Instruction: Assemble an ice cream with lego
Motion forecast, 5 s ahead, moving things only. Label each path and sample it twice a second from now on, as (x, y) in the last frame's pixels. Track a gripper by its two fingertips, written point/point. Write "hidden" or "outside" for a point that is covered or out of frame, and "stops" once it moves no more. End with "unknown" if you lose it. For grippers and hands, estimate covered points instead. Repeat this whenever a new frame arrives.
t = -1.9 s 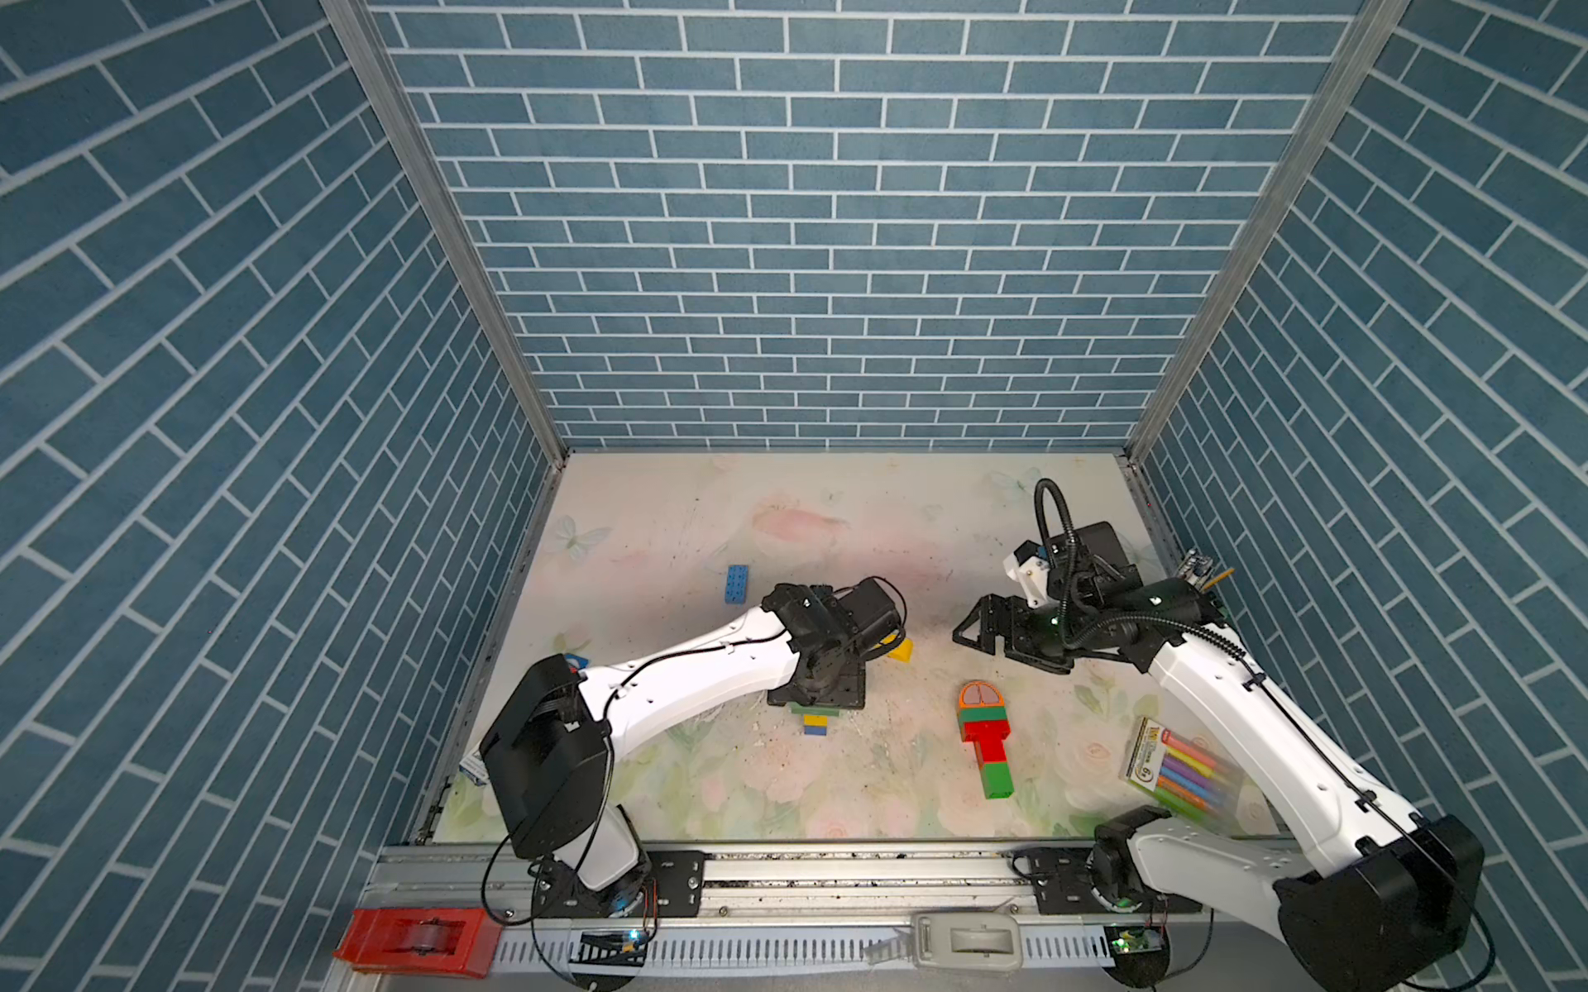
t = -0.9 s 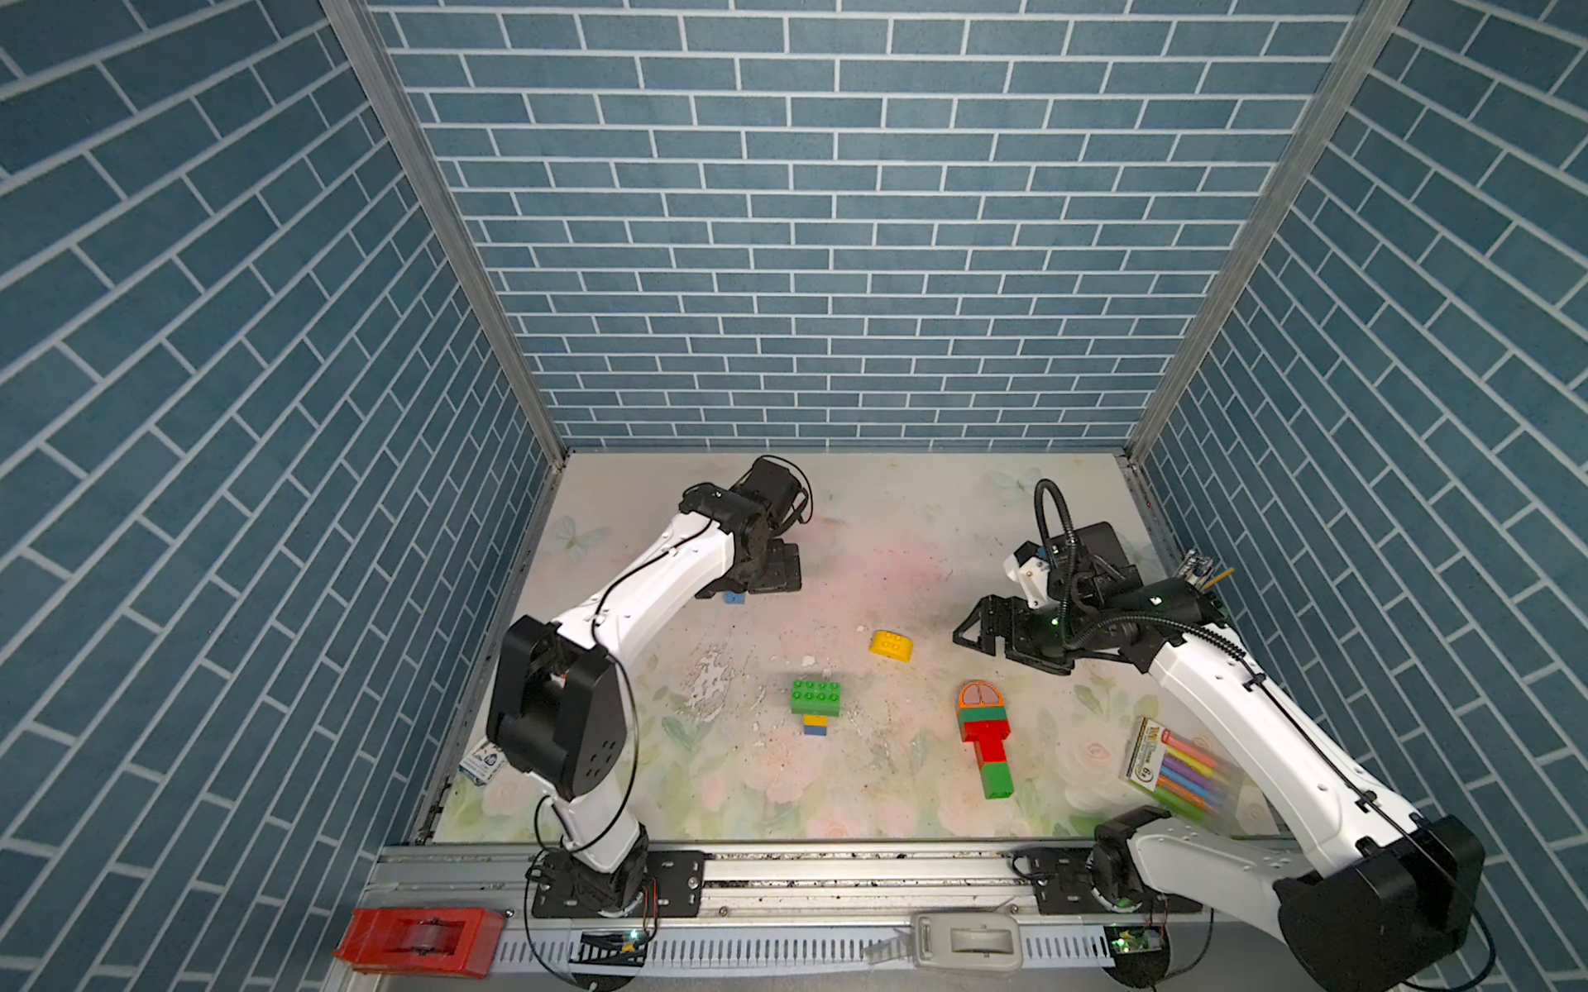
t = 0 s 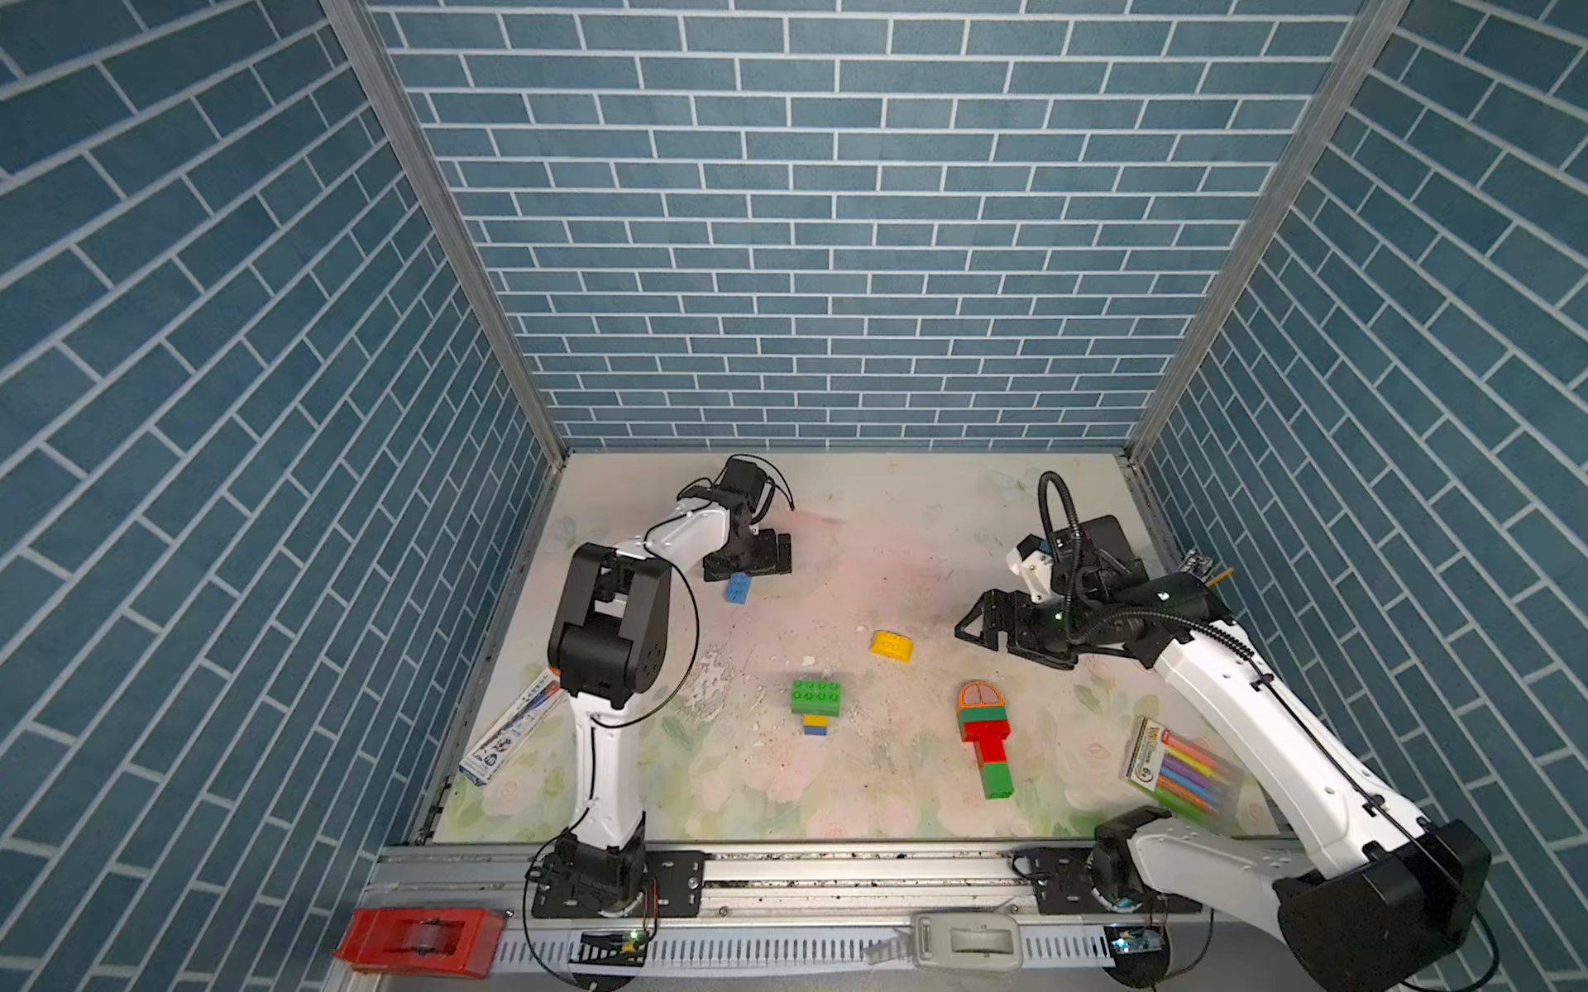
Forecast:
light blue lego brick: (737, 588) (777, 600) (782, 605) (782, 605) (782, 605) (783, 606) (784, 607) (794, 605) (807, 653) (810, 697) (814, 697)
robot's left gripper: (733, 573)/(786, 567) (778, 583)/(832, 585) (751, 582)/(809, 577) (746, 604)/(799, 598) (757, 601)/(804, 594) (763, 605)/(802, 599) (765, 606)/(802, 600) (774, 593)/(817, 589) (787, 650)/(836, 654) (788, 683)/(836, 688) (794, 683)/(842, 687)

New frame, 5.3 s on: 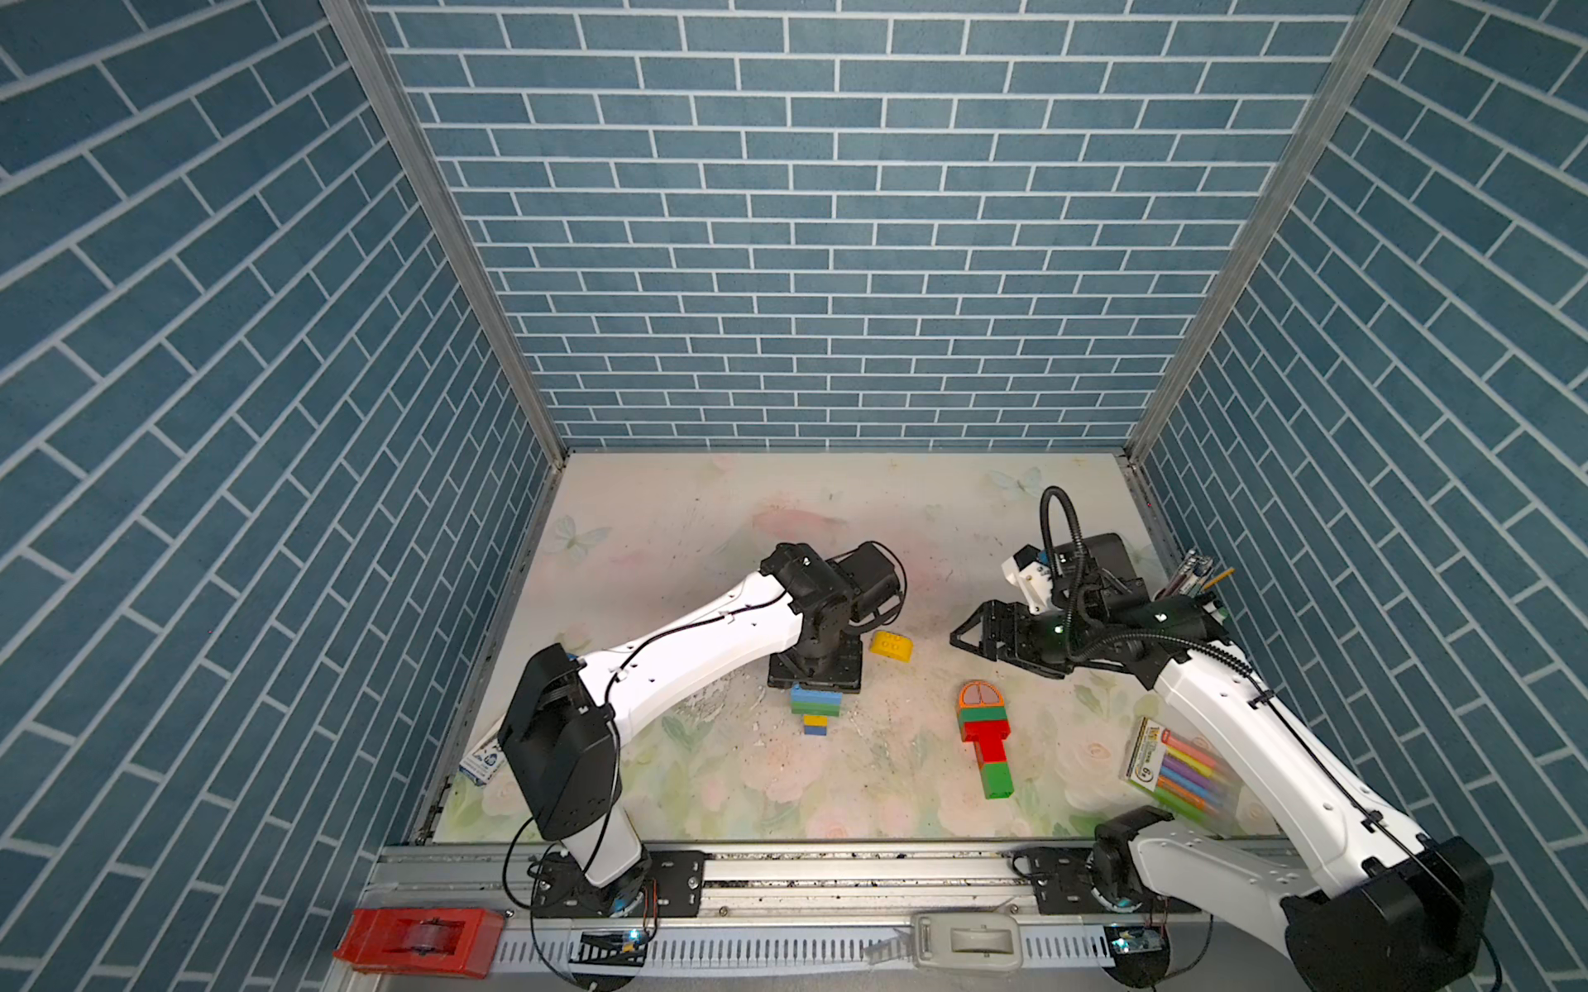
light blue lego brick: (816, 697) (816, 699) (816, 697) (816, 694) (816, 695) (814, 697) (816, 697) (819, 697) (839, 697) (849, 696) (854, 694)
green, yellow and blue lego stack: (816, 707) (816, 707) (816, 707) (816, 707) (816, 707) (816, 707) (816, 707) (819, 708) (839, 709) (849, 709) (854, 709)
robot's left gripper: (794, 683)/(842, 686) (793, 685)/(841, 688) (792, 685)/(840, 685) (791, 685)/(839, 682) (792, 687)/(840, 682) (791, 693)/(838, 689) (794, 695)/(841, 691) (798, 691)/(845, 689) (817, 686)/(864, 685) (834, 684)/(881, 686) (834, 683)/(881, 686)

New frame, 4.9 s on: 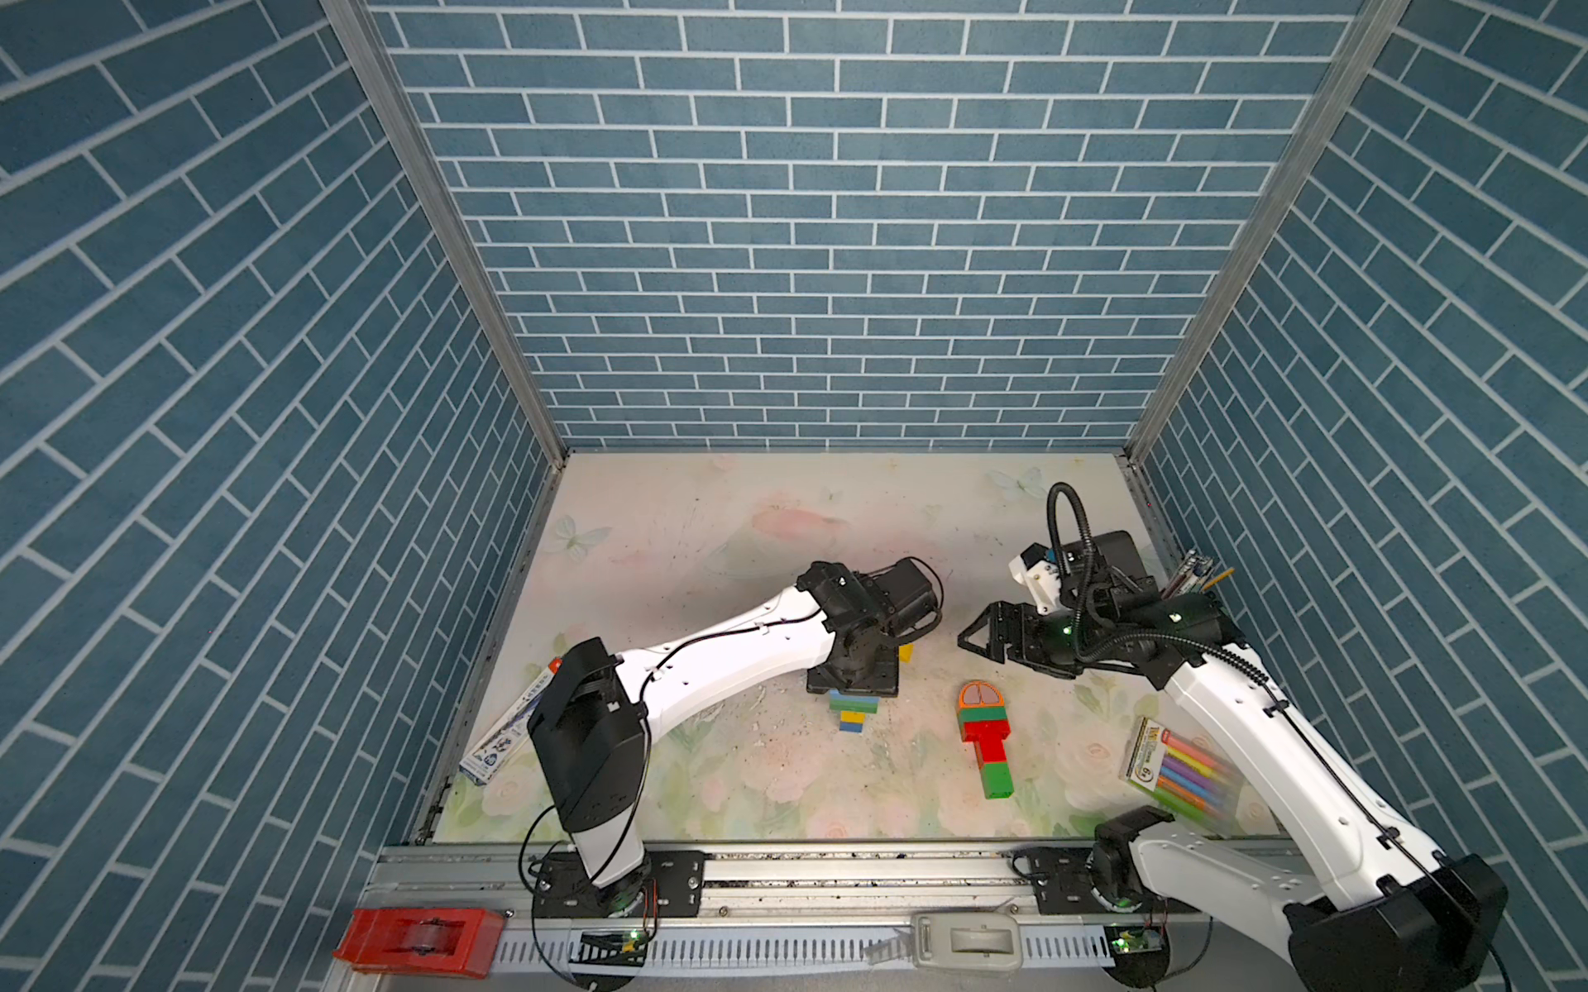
robot's left gripper: (833, 683)/(881, 686) (835, 682)/(883, 685) (829, 677)/(889, 681) (814, 650)/(889, 652) (738, 665)/(810, 652) (714, 680)/(783, 659) (709, 690)/(777, 667) (706, 694)/(773, 671) (710, 691)/(775, 669) (714, 685)/(772, 660) (708, 675)/(761, 646)
robot's right gripper: (961, 639)/(1008, 652) (962, 641)/(1010, 654) (963, 642)/(1010, 655) (955, 647)/(999, 648) (914, 635)/(946, 615) (891, 649)/(909, 624) (884, 653)/(897, 629) (888, 651)/(896, 636) (901, 630)/(910, 614) (895, 620)/(903, 600) (873, 660)/(873, 637)

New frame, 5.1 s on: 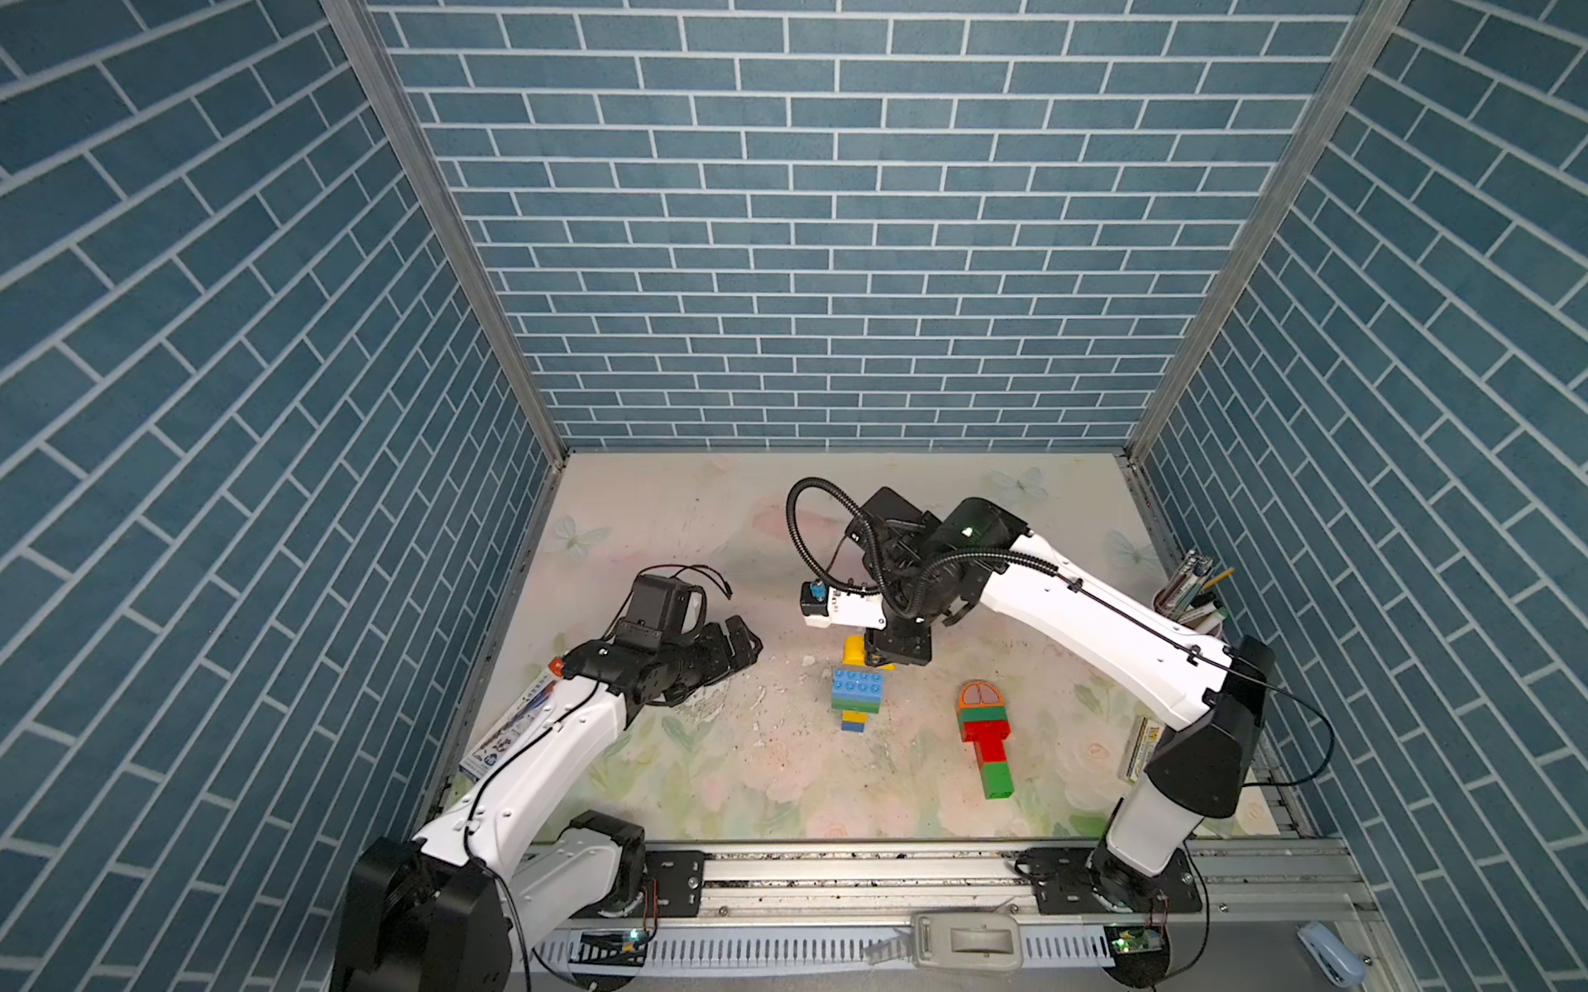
rounded yellow lego brick: (866, 652) (856, 665) (858, 670) (856, 675) stops
robot's right gripper: (870, 662)/(871, 640) (861, 677)/(861, 654) (861, 681)/(862, 658) (857, 683)/(858, 661) (855, 685)/(857, 663) stops

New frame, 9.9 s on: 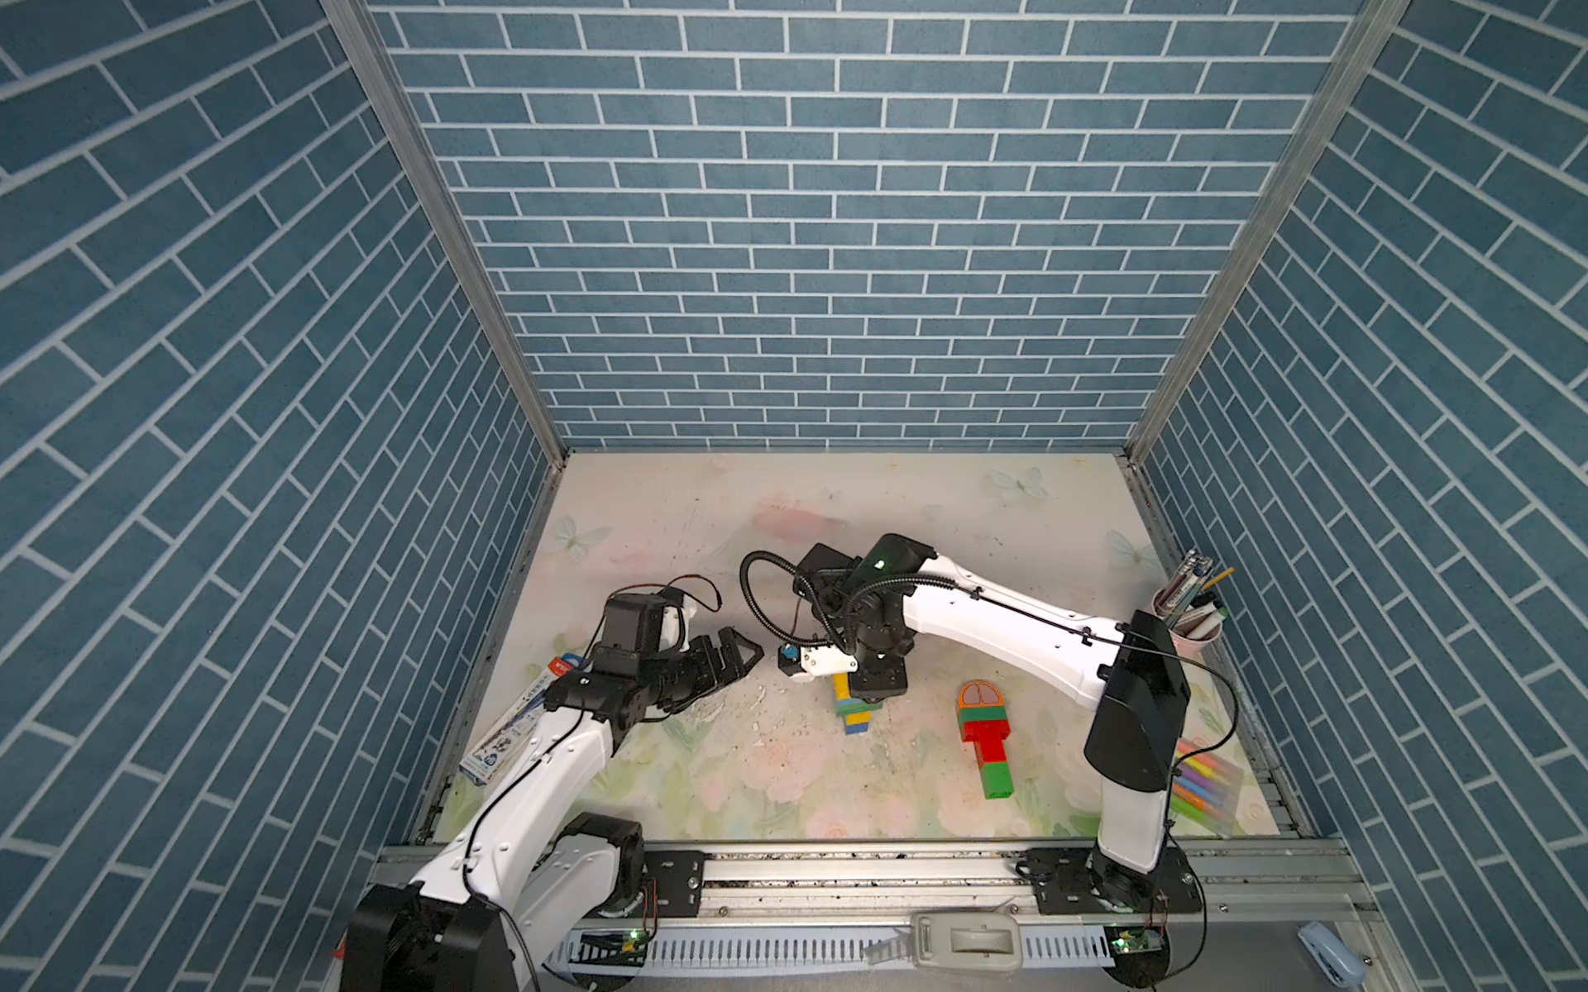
green, yellow and blue lego stack: (856, 714) (856, 714) (856, 714) (856, 714) hidden (856, 714) hidden hidden hidden hidden (901, 732)
rounded yellow lego brick: (854, 684) (854, 684) (854, 684) (854, 684) (854, 684) (854, 684) (854, 684) (855, 684) (858, 679) (860, 666) (876, 660)
robot's right gripper: (871, 701)/(868, 671) (874, 710)/(870, 643) (874, 684)/(916, 623) (846, 700)/(906, 658) (828, 711)/(890, 675) (830, 708)/(892, 680) (824, 701)/(886, 678) (829, 698)/(883, 679) (835, 696)/(878, 681) (839, 673)/(883, 655) (868, 699)/(911, 682)

